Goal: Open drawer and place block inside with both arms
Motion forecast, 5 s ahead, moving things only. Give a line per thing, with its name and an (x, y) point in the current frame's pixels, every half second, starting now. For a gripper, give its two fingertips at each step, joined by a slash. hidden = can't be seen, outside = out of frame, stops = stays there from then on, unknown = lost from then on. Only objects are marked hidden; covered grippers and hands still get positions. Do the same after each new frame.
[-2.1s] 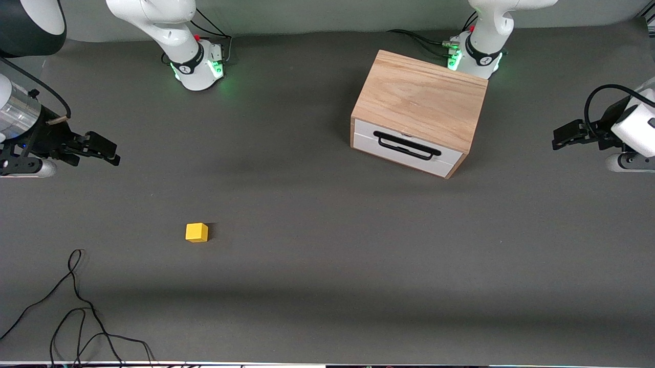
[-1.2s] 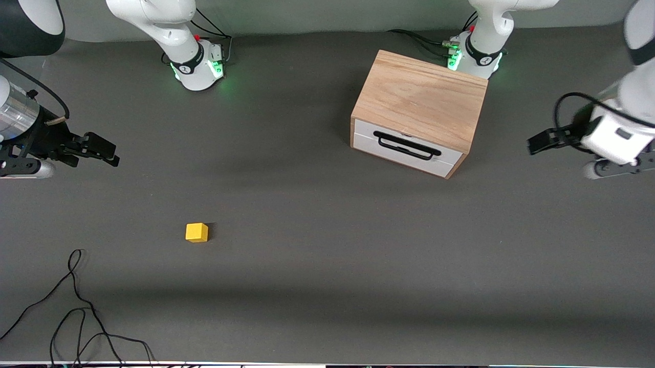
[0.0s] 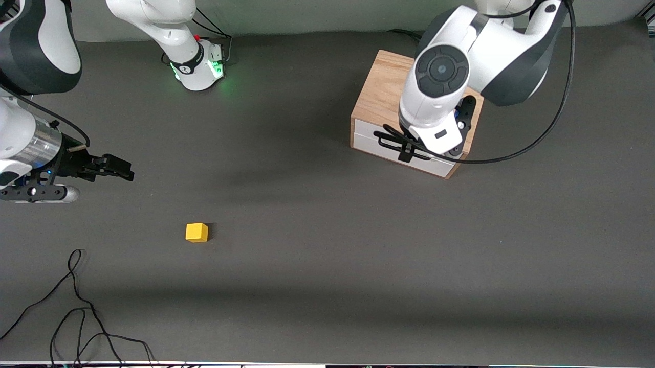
white-fronted wooden drawer: (416, 121) (416, 121) (416, 121) (416, 121) (416, 121) (416, 121) (412, 130) (407, 144) (402, 156) (400, 163) (398, 166)
robot's left gripper: (405, 152)/(415, 118) (403, 171)/(412, 140) (401, 179)/(409, 150) (400, 176)/(409, 148) (398, 176)/(407, 148) (395, 179)/(405, 152) (389, 190)/(399, 163) (382, 208)/(393, 181) (377, 221)/(388, 193) (374, 229)/(384, 202) (372, 244)/(384, 216)
robot's right gripper: (96, 177)/(131, 177) (107, 191)/(140, 191) (122, 205)/(154, 205) (142, 223)/(173, 222) (164, 230)/(192, 228) (175, 232)/(201, 230) (182, 234)/(208, 231) (183, 233)/(209, 230) (193, 233)/(210, 231) (194, 234)/(209, 232) (179, 234)/(196, 232)

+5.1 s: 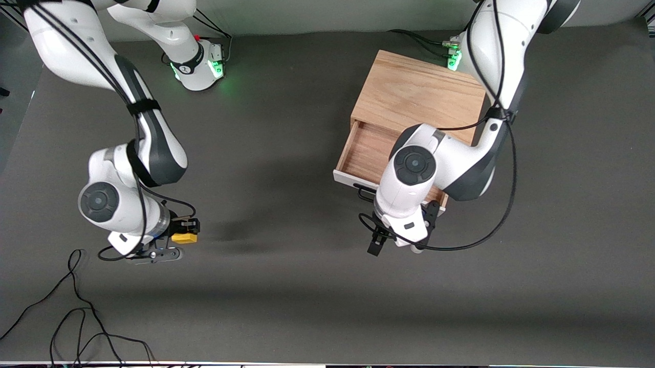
yellow block: (184, 233) (180, 218) (259, 173) (345, 158) (370, 156) (376, 155) (381, 155) stops
robot's left gripper: (375, 249)/(387, 221) (444, 249)/(464, 218) (528, 213)/(559, 187) (565, 174)/(609, 165) (573, 158)/(620, 156) (564, 157)/(610, 154) (565, 151)/(611, 149) (559, 151)/(605, 149) stops
robot's right gripper: (176, 233)/(194, 231) (173, 217)/(193, 217) (247, 164)/(268, 167) (346, 157)/(366, 158) (369, 154)/(386, 157) (370, 153)/(386, 157) (372, 153)/(388, 157) (371, 152)/(394, 158) (367, 146)/(397, 154) (292, 163)/(328, 171) (156, 179)/(192, 184)

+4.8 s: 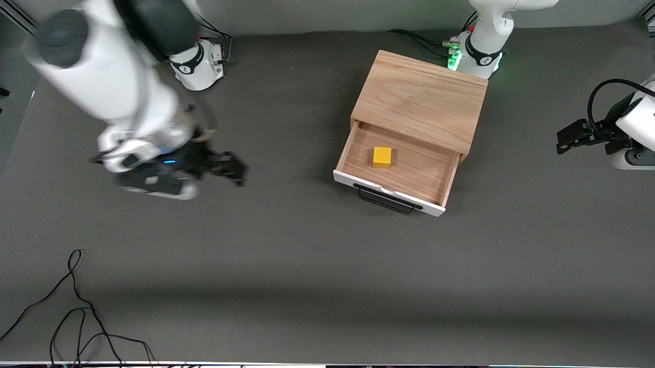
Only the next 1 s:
robot's right gripper: (204, 177)/(241, 183) (115, 174)/(150, 178) (84, 175)/(121, 174)

